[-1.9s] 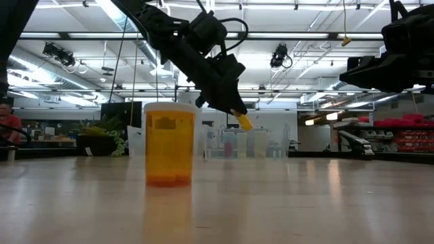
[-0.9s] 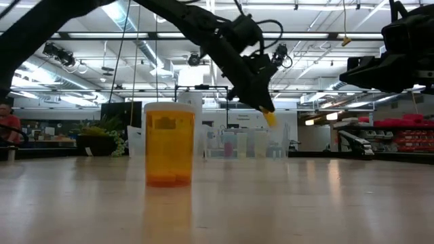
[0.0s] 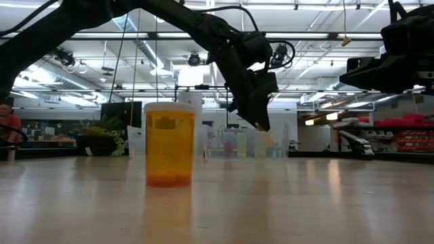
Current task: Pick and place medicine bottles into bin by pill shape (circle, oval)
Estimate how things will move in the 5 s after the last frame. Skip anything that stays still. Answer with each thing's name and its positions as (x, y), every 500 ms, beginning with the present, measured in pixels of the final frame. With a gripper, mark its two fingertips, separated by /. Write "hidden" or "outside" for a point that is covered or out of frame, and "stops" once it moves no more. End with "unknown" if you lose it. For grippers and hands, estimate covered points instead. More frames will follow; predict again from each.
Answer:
small yellow pill bottle: (264, 136) (262, 145) stops
orange pill bottle with white cap: (170, 144) (170, 144) (170, 144) (170, 144) (170, 144) (170, 144) (170, 144) (170, 144) (170, 144) (168, 144) (147, 136)
robot's left gripper: (264, 131)/(268, 131) (264, 131)/(269, 131) (264, 130)/(268, 130) (256, 116)/(259, 116) (215, 116)/(212, 113) (151, 126)/(138, 122) (152, 132)/(120, 131) (173, 133)/(130, 137) (185, 134)/(149, 137) (179, 134)/(155, 136) (154, 128)/(132, 131)

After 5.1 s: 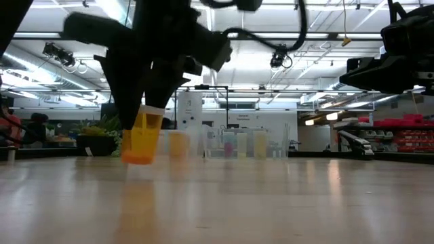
orange pill bottle with white cap: (142, 134) (158, 143) (172, 145) (172, 145) (172, 145) (174, 145) (174, 142) (173, 136) (167, 126) (161, 114) (159, 110)
robot's left gripper: (149, 124)/(129, 128) (161, 121)/(146, 125) (162, 118)/(156, 119) (152, 101)/(145, 101) (151, 124)/(151, 125) (164, 141)/(168, 141) (177, 140)/(183, 140) (173, 134)/(176, 135) (169, 124)/(170, 124) (160, 116)/(162, 116) (161, 108)/(165, 108)

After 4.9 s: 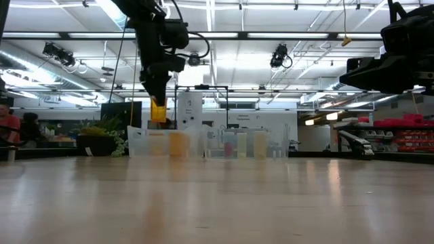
orange pill bottle with white cap: (159, 109) (161, 116) (156, 133) (155, 138) (154, 143) stops
robot's left gripper: (160, 106)/(163, 106) (163, 111)/(167, 110) (157, 128)/(161, 128) (152, 136)/(156, 137) (152, 132)/(157, 132) (166, 105)/(169, 103) (154, 68)/(157, 65) (137, 58)/(138, 54) (136, 59)/(136, 54) (129, 62)/(128, 58) (126, 60)/(125, 57)

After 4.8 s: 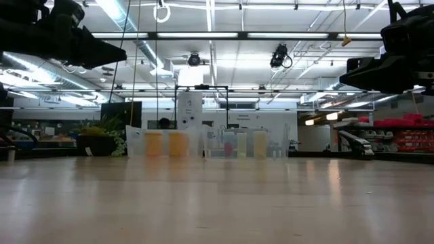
robot's left gripper: (127, 58)/(126, 55) (123, 77)/(122, 75) (120, 81)/(119, 80) (118, 80)/(117, 78) (119, 74)/(119, 72) stops
robot's right gripper: (348, 82)/(340, 81) (348, 82)/(340, 81) (344, 84)/(338, 83) (334, 91)/(330, 90) stops

